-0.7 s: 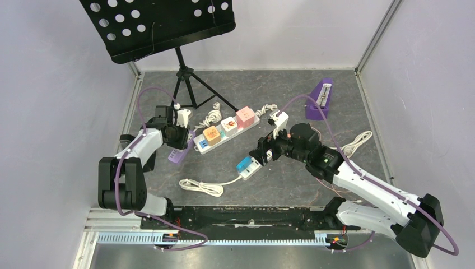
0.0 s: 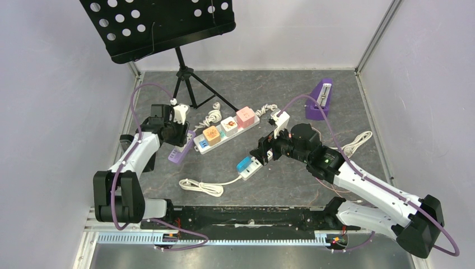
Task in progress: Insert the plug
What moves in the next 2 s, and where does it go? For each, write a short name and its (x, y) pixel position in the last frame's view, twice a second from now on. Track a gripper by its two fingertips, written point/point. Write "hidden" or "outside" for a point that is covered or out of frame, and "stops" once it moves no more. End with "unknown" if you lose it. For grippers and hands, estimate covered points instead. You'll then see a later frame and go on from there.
robot's left gripper: (177, 139)/(186, 142) (181, 142)/(184, 144) (166, 124)/(182, 130) (161, 131)/(179, 127) (154, 151)/(173, 150)
robot's right gripper: (250, 151)/(265, 138) (251, 151)/(265, 138) (255, 149)/(271, 135) (304, 128)/(331, 126) (358, 130)/(384, 137)

